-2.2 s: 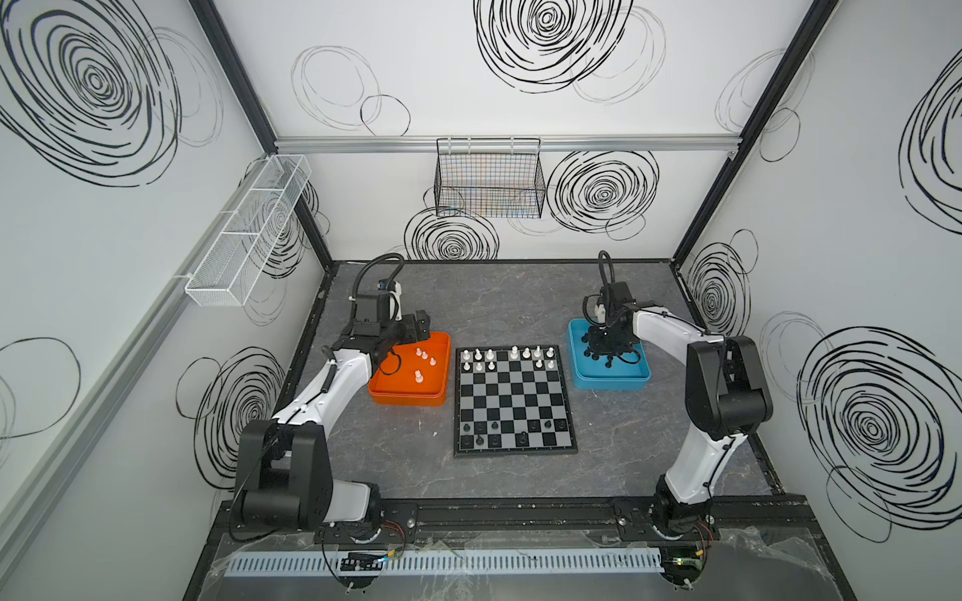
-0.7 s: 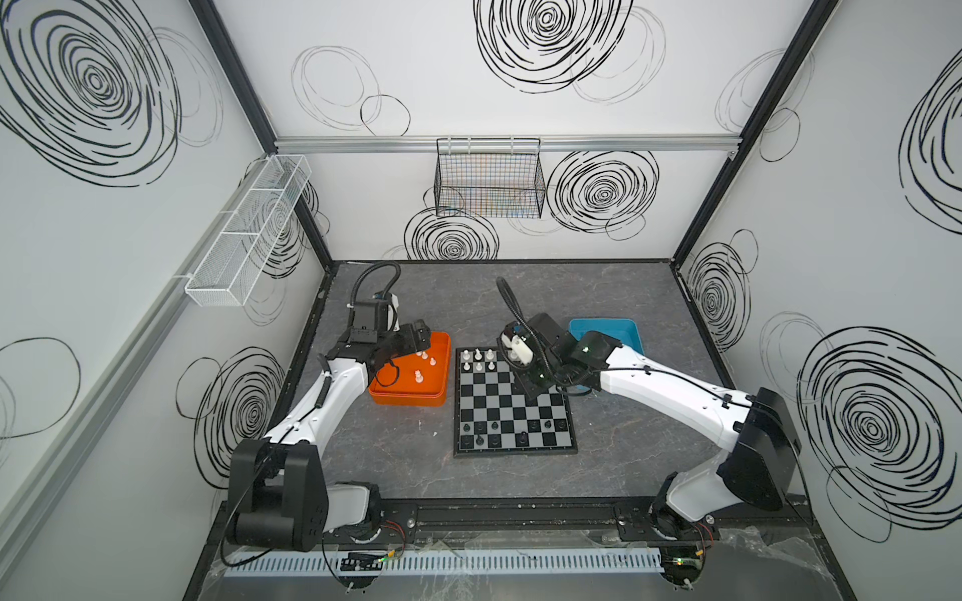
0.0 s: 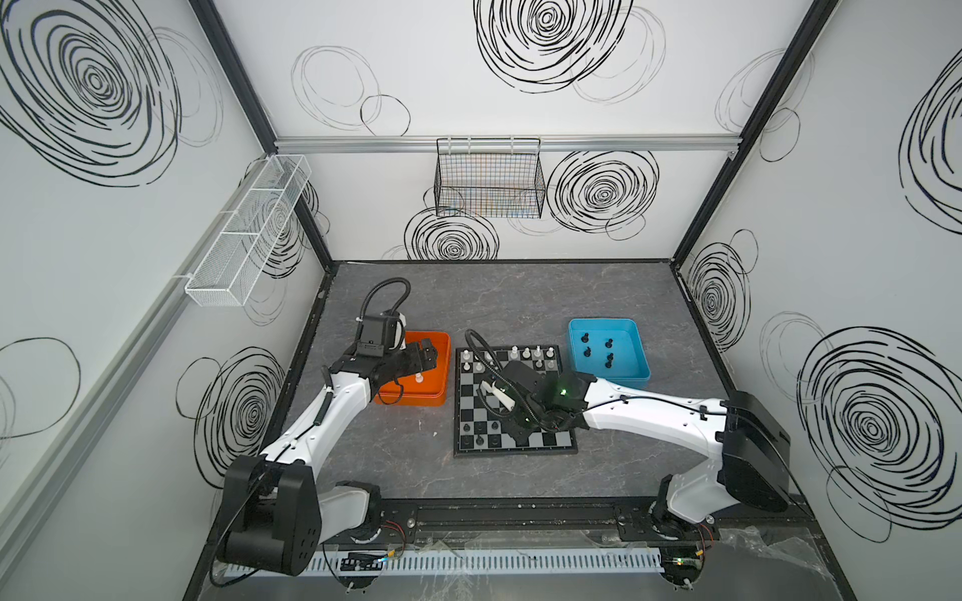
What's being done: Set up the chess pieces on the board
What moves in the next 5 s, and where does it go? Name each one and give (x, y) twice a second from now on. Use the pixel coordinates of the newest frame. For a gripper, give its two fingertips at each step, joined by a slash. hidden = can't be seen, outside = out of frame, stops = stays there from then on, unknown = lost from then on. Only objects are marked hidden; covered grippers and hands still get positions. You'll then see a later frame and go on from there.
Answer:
right gripper: (513, 433)/(510, 430) (511, 440)/(507, 437) (511, 440)/(507, 437) (511, 441)/(505, 438) (511, 442)/(505, 439) (511, 442)/(505, 439) (511, 442)/(505, 439) (511, 442)/(505, 439) (511, 442)/(505, 438) (513, 443)/(504, 436) (516, 418)/(508, 410)

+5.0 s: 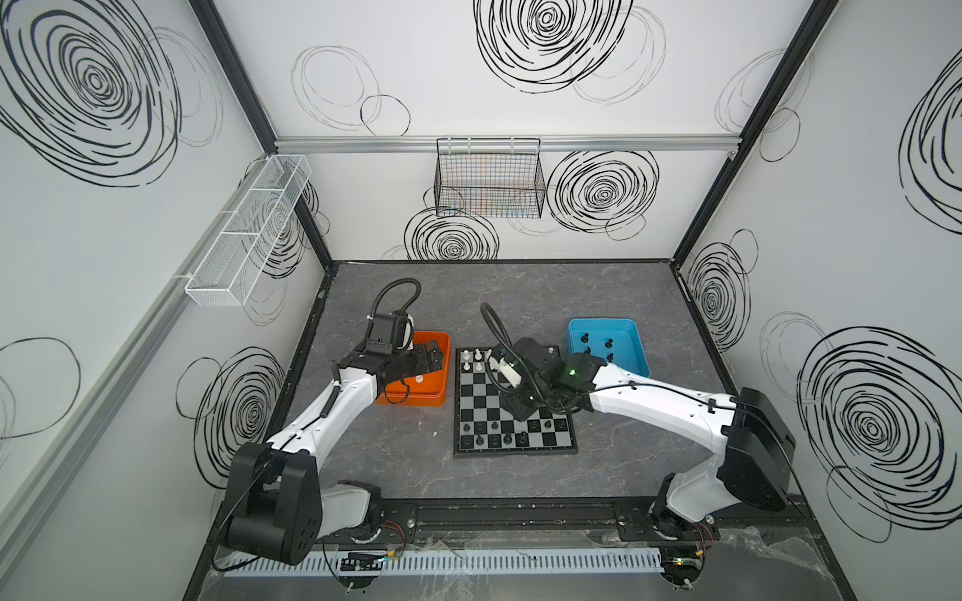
white chess piece: (418, 377) (418, 377) (418, 377) (418, 377) (418, 377) (418, 377) (419, 376) (426, 370) (461, 345) (493, 334) (501, 345)
left gripper: (440, 356)/(440, 370) (424, 356)/(424, 368) (420, 363)/(417, 373) (419, 366)/(415, 376) (422, 369)/(416, 377) (422, 370)/(416, 376) (422, 371)/(416, 375) (429, 366)/(423, 369) (464, 341)/(458, 344) (496, 331)/(490, 334) (504, 342)/(498, 343)
right gripper: (516, 418)/(508, 410) (540, 344)/(537, 335) (558, 341)/(556, 332) (565, 340)/(564, 331) (565, 341)/(564, 332) stops

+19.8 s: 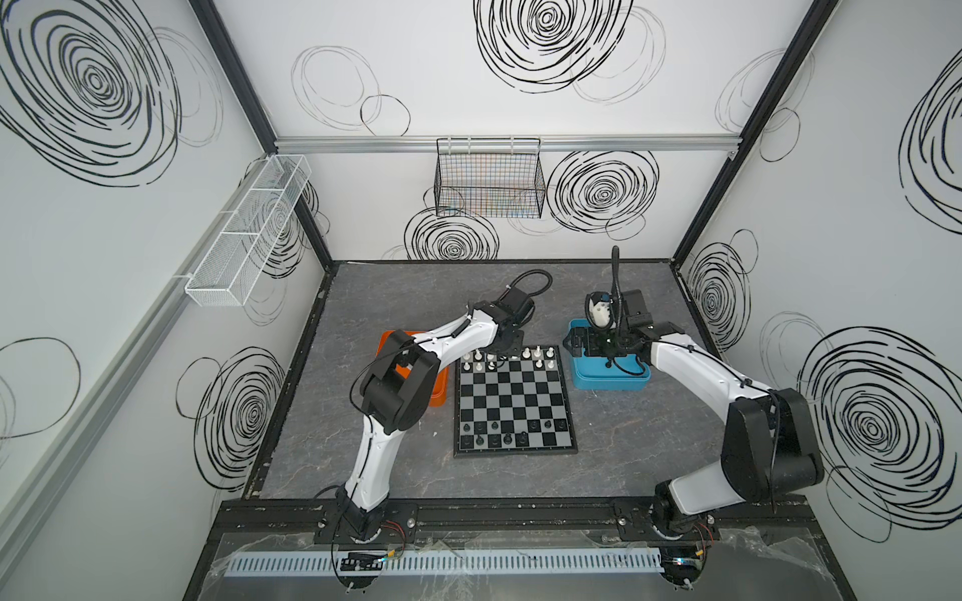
left gripper: (505, 355)/(499, 355) (506, 355)/(498, 353) (509, 350)/(500, 348) (505, 329)/(497, 333) (475, 319)/(471, 328) (439, 313)/(439, 326) stops
right gripper: (570, 350)/(568, 341) (570, 350)/(568, 341) (570, 350)/(568, 341) (578, 346)/(577, 337) (583, 346)/(581, 337) (586, 347)/(585, 338) (586, 352)/(586, 343) stops

